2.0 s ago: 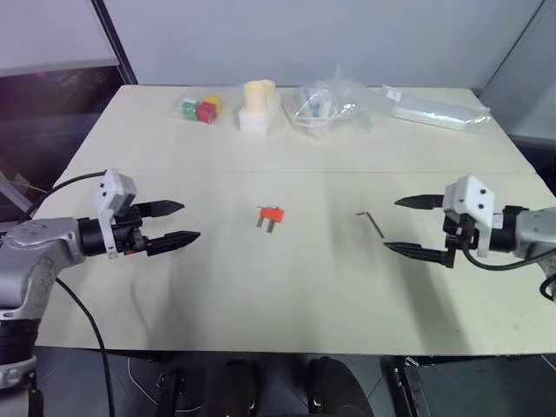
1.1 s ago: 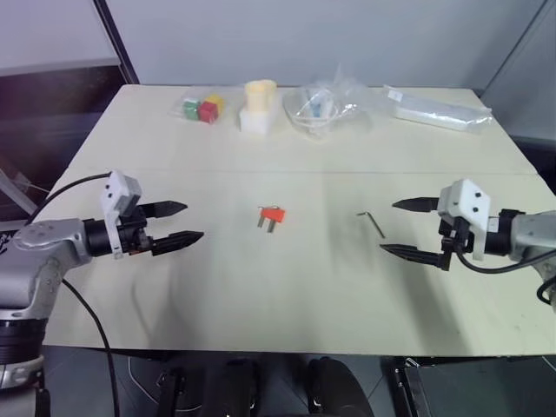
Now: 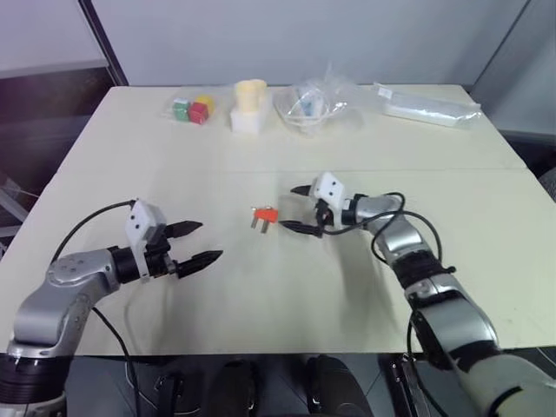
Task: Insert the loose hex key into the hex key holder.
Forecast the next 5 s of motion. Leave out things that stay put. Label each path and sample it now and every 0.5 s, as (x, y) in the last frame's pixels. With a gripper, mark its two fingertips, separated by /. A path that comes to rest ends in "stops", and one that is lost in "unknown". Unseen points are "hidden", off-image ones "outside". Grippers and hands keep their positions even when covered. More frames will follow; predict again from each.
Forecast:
orange hex key holder: (265, 217) (262, 217) (259, 217) (257, 218) (269, 194) (262, 187) (246, 214) (245, 215) (247, 215) stops
left gripper: (203, 224)/(223, 251) (198, 223)/(220, 249) (196, 222)/(219, 248) (194, 225)/(217, 251) (196, 219)/(219, 243) (218, 195)/(238, 218) (236, 193)/(249, 218) (241, 201)/(251, 231) (242, 211)/(250, 229) (245, 213)/(251, 225) (248, 215)/(252, 222)
right gripper: (289, 190)/(278, 222) (280, 202)/(269, 231) (272, 202)/(262, 232) (268, 209)/(262, 225) (278, 187)/(276, 201) (271, 180)/(273, 194) (252, 208)/(257, 219) (254, 208)/(259, 221) (256, 206)/(260, 221) (258, 204)/(263, 220) (260, 202)/(265, 219)

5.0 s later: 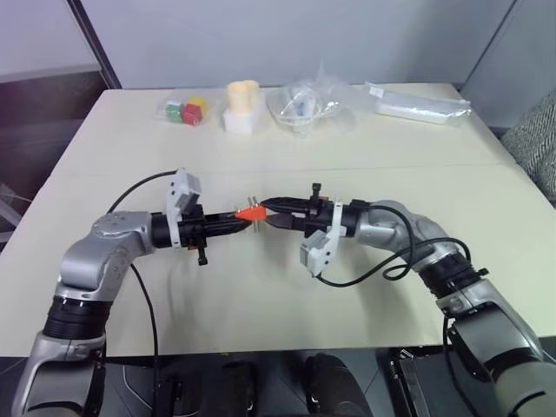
orange hex key holder: (251, 214) (249, 210) (250, 210) (255, 213) (252, 216) (250, 213) (255, 206) (261, 199) (264, 191) (265, 183) (263, 180)
L-shaped metal hex key: hidden hidden (363, 219) (363, 219) (363, 219) (363, 219) (321, 157) (290, 123) (286, 138) (274, 148) (272, 150)
left gripper: (248, 215)/(252, 222) (245, 212)/(249, 219) (247, 212)/(251, 219) (251, 215)/(255, 222) (248, 218)/(252, 225) (245, 214)/(250, 221) (250, 208)/(255, 215) (257, 201)/(261, 208) (260, 193)/(265, 200) (261, 186)/(266, 193) (260, 182)/(264, 189)
right gripper: (260, 202)/(265, 219) (275, 179)/(275, 218) (375, 156)/(351, 185) (352, 177)/(340, 220) (356, 176)/(352, 214) (353, 202)/(350, 213) (316, 141)/(312, 145) (290, 103)/(287, 107) (286, 119)/(283, 124) (273, 128)/(269, 133) (272, 132)/(269, 136)

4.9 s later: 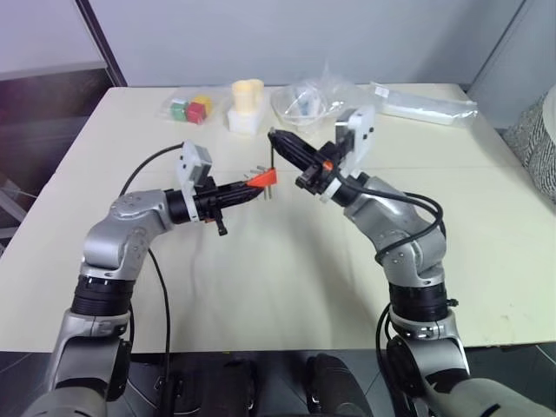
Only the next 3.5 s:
orange hex key holder: (263, 180) (264, 180) (264, 175) (260, 184) (251, 199) (239, 226) (233, 230) (224, 230)
L-shaped metal hex key: (272, 149) (273, 153) (268, 176) (267, 185) (259, 199) (245, 226) (239, 228) (232, 228)
left gripper: (260, 182)/(264, 189) (261, 182)/(265, 189) (259, 177)/(263, 185) (257, 187)/(261, 194) (248, 202)/(253, 207) (236, 230)/(241, 233) (227, 233)/(235, 237) (206, 231)/(228, 237)
right gripper: (272, 131)/(268, 136) (273, 133)/(269, 138) (275, 156)/(259, 175) (292, 168)/(271, 193) (302, 177)/(278, 205) (303, 181)/(279, 208) stops

